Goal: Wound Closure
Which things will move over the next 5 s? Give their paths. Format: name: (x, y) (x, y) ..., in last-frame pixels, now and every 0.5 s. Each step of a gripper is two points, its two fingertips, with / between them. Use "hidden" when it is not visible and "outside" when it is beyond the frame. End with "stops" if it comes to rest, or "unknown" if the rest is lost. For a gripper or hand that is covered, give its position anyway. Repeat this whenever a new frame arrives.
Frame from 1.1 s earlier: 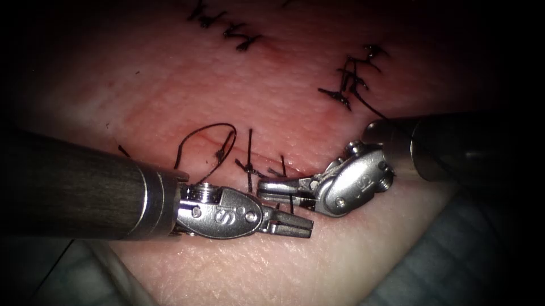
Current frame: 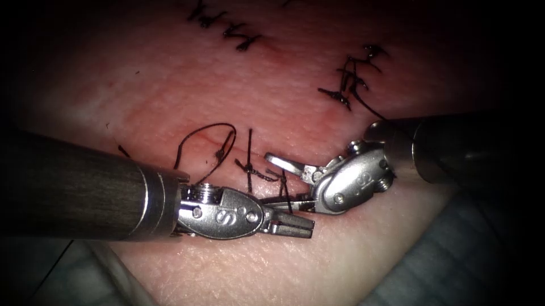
short black suture piece: (289, 202) (288, 202) (286, 202) (285, 202) (285, 204) (286, 206) (287, 209) (298, 223) (325, 247) (332, 249) (335, 247)
left gripper: (313, 224)/(311, 235) (314, 224)/(311, 234) (314, 224)/(311, 234) (314, 224)/(312, 234) (314, 227)/(312, 237) (313, 228)/(310, 239) (310, 231)/(308, 242) (318, 245)/(315, 256) (346, 269)/(344, 279) (352, 274)/(350, 283) (349, 273)/(347, 283)
right gripper: (266, 156)/(258, 203) (256, 158)/(253, 203) (246, 159)/(247, 203) (237, 161)/(242, 202) (230, 175)/(232, 193) (244, 152)/(239, 201) (261, 149)/(250, 196) (304, 148)/(290, 195) (372, 145)/(356, 192) (400, 148)/(384, 194) (403, 153)/(386, 198)

